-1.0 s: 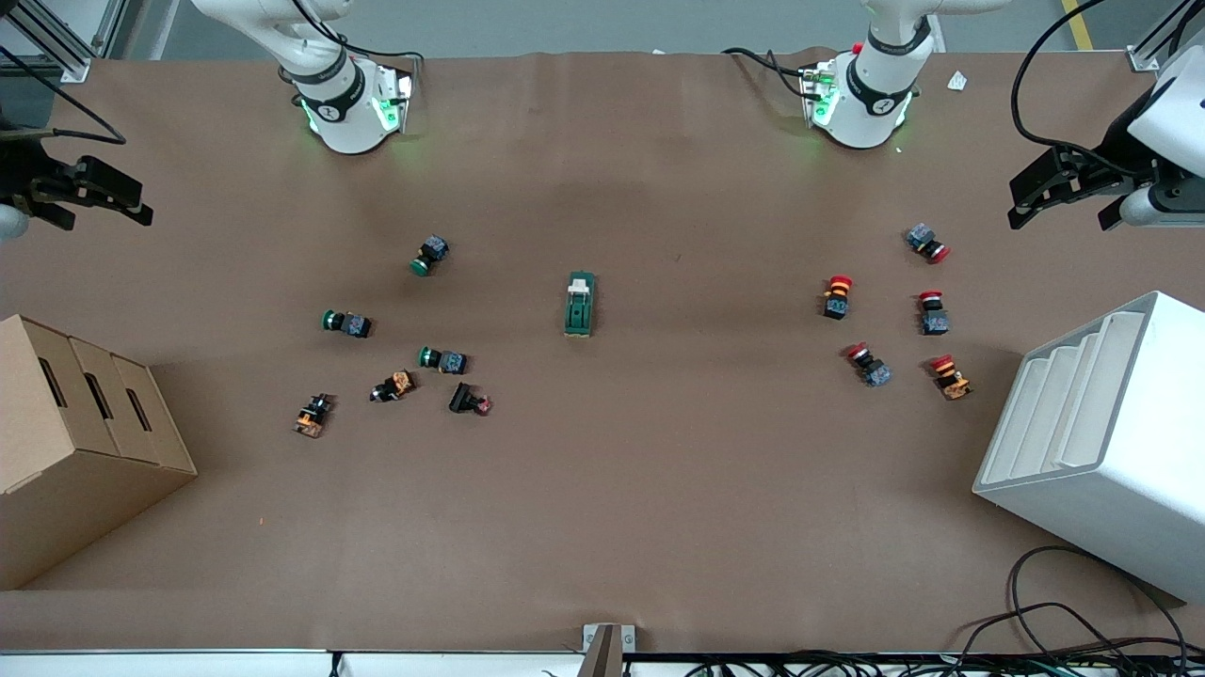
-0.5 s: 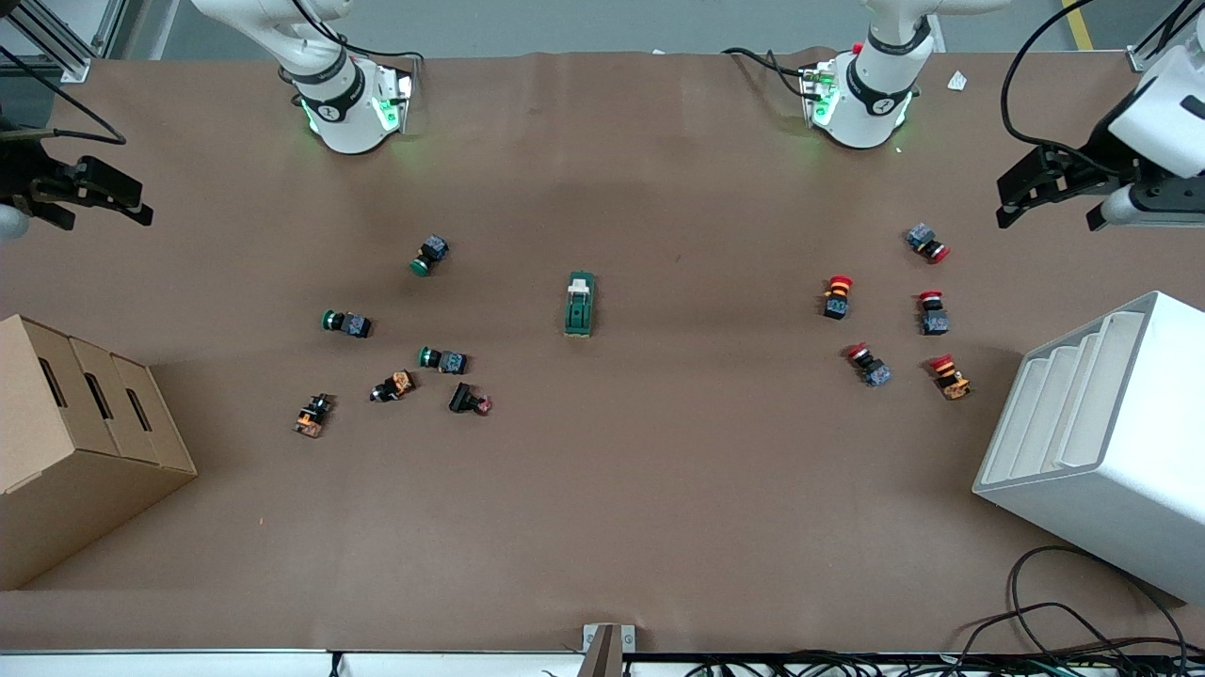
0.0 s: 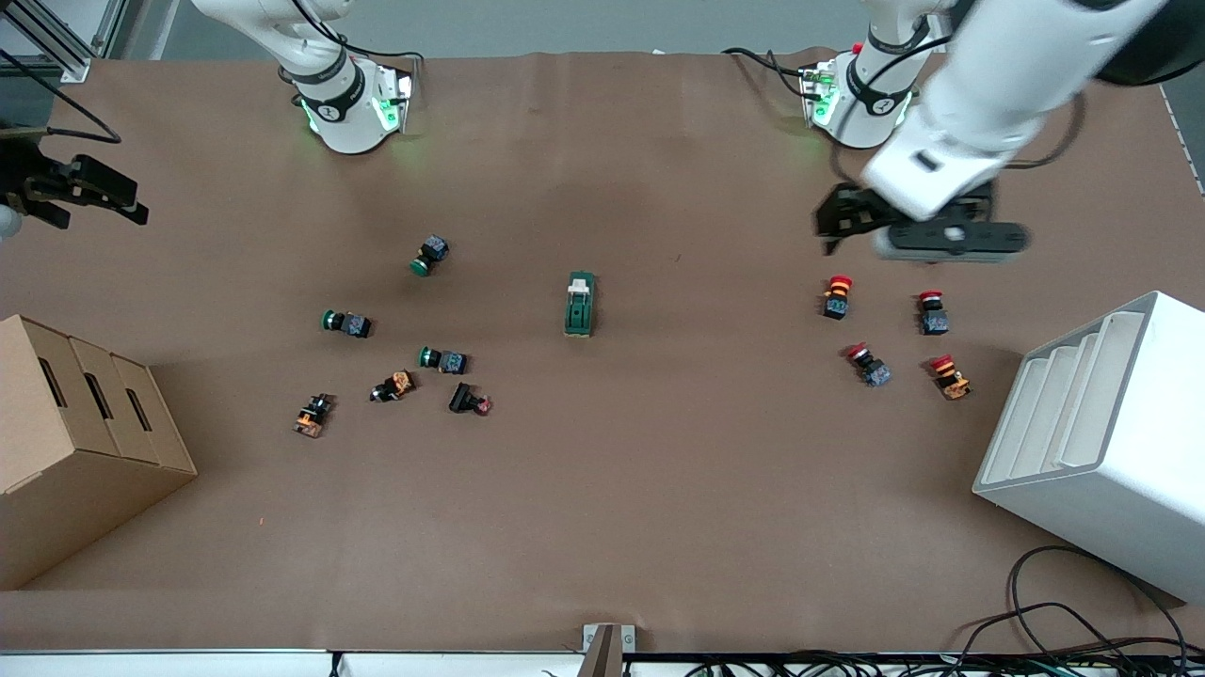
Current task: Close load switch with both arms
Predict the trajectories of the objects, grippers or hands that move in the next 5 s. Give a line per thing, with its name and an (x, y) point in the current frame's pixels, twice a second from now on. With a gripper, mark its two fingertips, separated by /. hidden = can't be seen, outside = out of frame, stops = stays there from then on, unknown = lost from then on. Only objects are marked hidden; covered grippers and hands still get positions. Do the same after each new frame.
robot's left gripper: (834, 249)/(909, 251) (673, 250)/(736, 242) (583, 240)/(636, 227) (554, 239)/(600, 232) (562, 262)/(608, 259) (562, 285)/(607, 286) stops
robot's right gripper: (71, 222)/(144, 218) (105, 266)/(171, 265) (193, 260)/(247, 281) (314, 262)/(357, 296) (460, 285)/(486, 328) (542, 283)/(562, 324) (572, 276)/(593, 313) stops

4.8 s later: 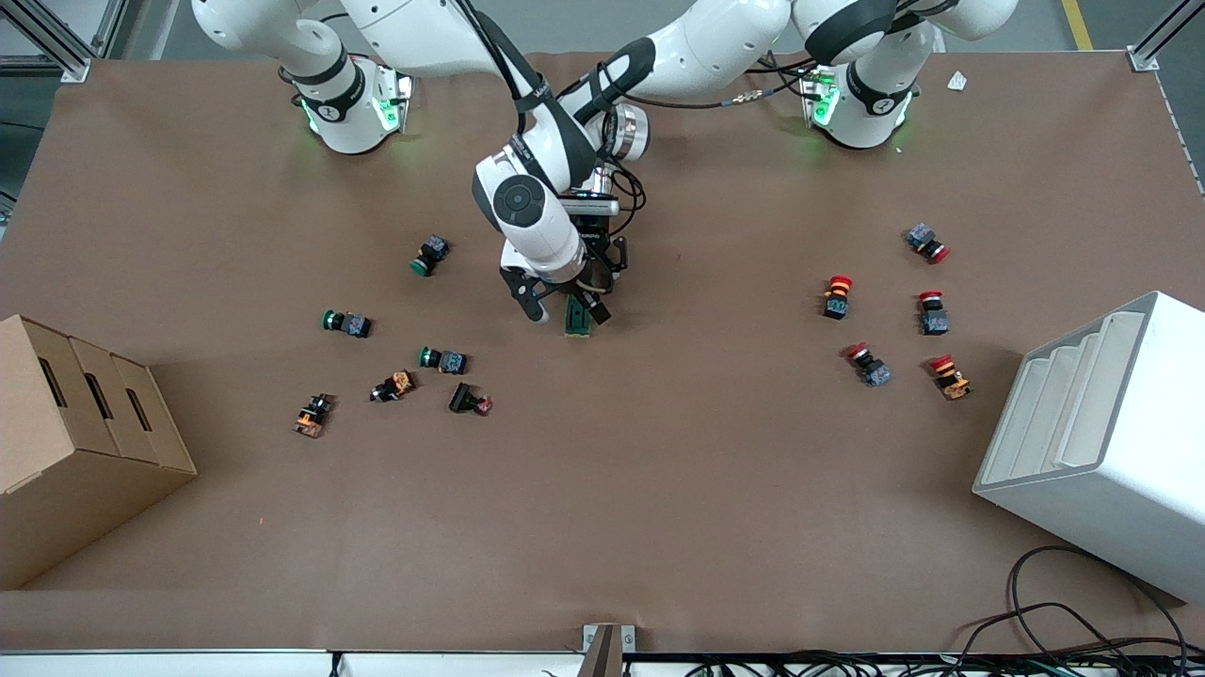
robot's left gripper: (563, 291)/(608, 293) (563, 291)/(608, 293) (564, 294)/(609, 296) (565, 296)/(610, 297) (565, 296)/(610, 298) (564, 298)/(610, 299) (545, 285)/(594, 276) (582, 310)/(639, 292) (738, 339)/(810, 320) (938, 310)/(1021, 305) (975, 246)/(1054, 244)
robot's right gripper: (577, 282)/(602, 317) (575, 298)/(599, 336) (571, 309)/(595, 347) (568, 326)/(591, 364) (566, 339)/(590, 376) (493, 376)/(525, 411) (338, 394)/(388, 409) (176, 375)/(241, 375) (70, 343)/(142, 343) (35, 330)/(110, 332) (41, 321)/(116, 323)

